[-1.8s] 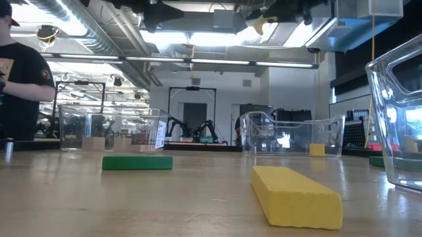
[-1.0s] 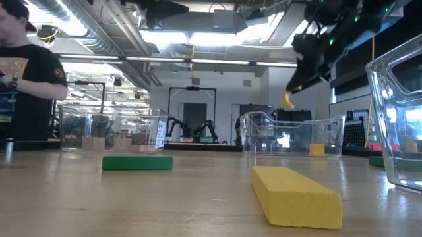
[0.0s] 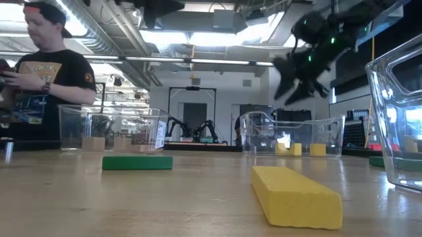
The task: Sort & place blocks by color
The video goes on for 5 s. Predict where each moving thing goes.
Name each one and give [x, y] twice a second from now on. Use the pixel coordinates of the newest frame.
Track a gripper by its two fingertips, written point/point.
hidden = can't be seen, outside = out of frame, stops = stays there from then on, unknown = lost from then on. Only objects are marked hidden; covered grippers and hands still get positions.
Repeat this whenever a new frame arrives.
long flat yellow block: [295, 196] [295, 196] [295, 196] [295, 196] [295, 196] [295, 196] [295, 196] [295, 196] [295, 196] [284, 173] [273, 148]
clear plastic bin: [399, 113] [399, 113] [399, 113] [399, 113] [404, 113] [406, 114] [406, 114] [406, 114] [411, 115] stops
robot's left gripper: [184, 5]/outside outside outside [172, 29]/[174, 13] [169, 30]/[169, 29] [171, 33]/[171, 33] [175, 31]/[175, 31] [178, 23]/[178, 23] [178, 23]/[178, 23] [177, 20]/[177, 20] outside
robot's right gripper: [273, 98]/[283, 103] outside/[252, 7] outside outside [229, 92]/[324, 119] [210, 117]/[280, 135] [232, 90]/[285, 100] [249, 158]/[302, 157] [239, 167]/[310, 171] [239, 198]/[312, 199] [245, 169]/[270, 169]

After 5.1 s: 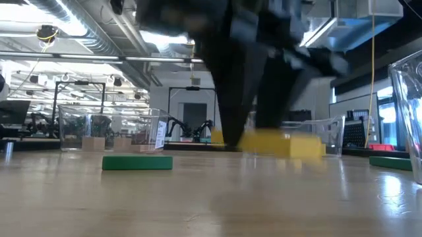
long flat yellow block: [270, 143] [272, 94] [273, 46] [274, 7] [271, 24] [283, 87] [292, 132] [291, 151] stops
robot's left gripper: outside outside [173, 2]/[173, 2] outside stops
robot's right gripper: [237, 145]/[259, 147] [259, 89]/[264, 91] [271, 36]/[273, 46] outside/[264, 2] outside/[263, 8] [283, 95]/[288, 97] [287, 136]/[293, 136] [282, 140]/[295, 140] [270, 107]/[284, 113] outside/[263, 22] outside/[264, 12]

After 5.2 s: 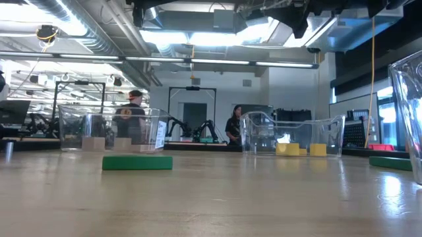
long flat green block: [394, 163] [394, 163] [394, 163] [394, 163] [395, 163] [362, 141] [274, 53] [238, 9] [238, 4] hidden hidden
robot's right gripper: outside/[264, 12] [272, 2]/[271, 34] [370, 101]/[396, 114] [384, 152]/[419, 157] [393, 172]/[419, 172] [377, 154]/[384, 156] [248, 29]/[247, 41] outside outside outside outside

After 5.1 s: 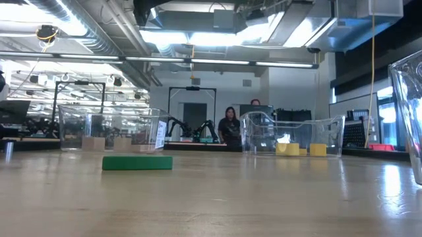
robot's left gripper: outside outside outside outside outside outside outside outside [170, 19]/[170, 1] [171, 66]/[172, 50] [154, 129]/[156, 132]
robot's right gripper: outside outside outside outside outside outside/[237, 5] outside outside outside/[234, 5] [233, 2]/[236, 14] [233, 4]/[236, 16]

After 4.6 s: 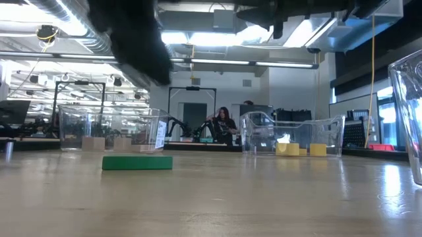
long flat green block: [137, 163] [137, 163] [134, 153] [130, 139] [126, 126] [162, 39] [177, 18] [193, 9] [222, 4] [225, 4] [242, 10]
robot's left gripper: [173, 80]/[175, 67] [152, 135]/[154, 138] [149, 156]/[149, 159] [135, 168]/[133, 171] [131, 136]/[129, 136] [166, 40]/[167, 35] [181, 16]/[181, 7] [197, 14]/[197, 5] [232, 0]/outside [233, 1]/outside [227, 19]/outside
robot's right gripper: [233, 2]/[236, 15] [233, 4]/[236, 17] [233, 9]/[236, 22] [233, 9]/[236, 22] [233, 9]/[236, 23] outside/[233, 18] outside/[233, 5] outside/[233, 1] outside/[223, 3] outside outside/[230, 1]

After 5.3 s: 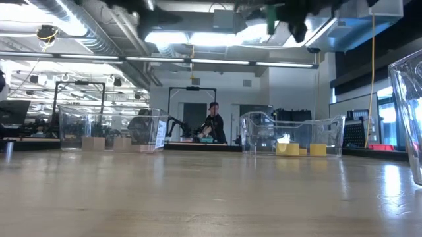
long flat green block: [271, 18] [285, 8] [295, 4] hidden hidden hidden hidden hidden hidden hidden hidden
robot's left gripper: [184, 20]/[185, 1] outside outside outside outside [155, 1]/outside [155, 2]/outside [155, 2]/outside [155, 2]/outside outside outside
robot's right gripper: [262, 3]/[261, 14] outside/[273, 2] outside outside outside outside outside outside outside outside/[363, 22] outside/[268, 16]

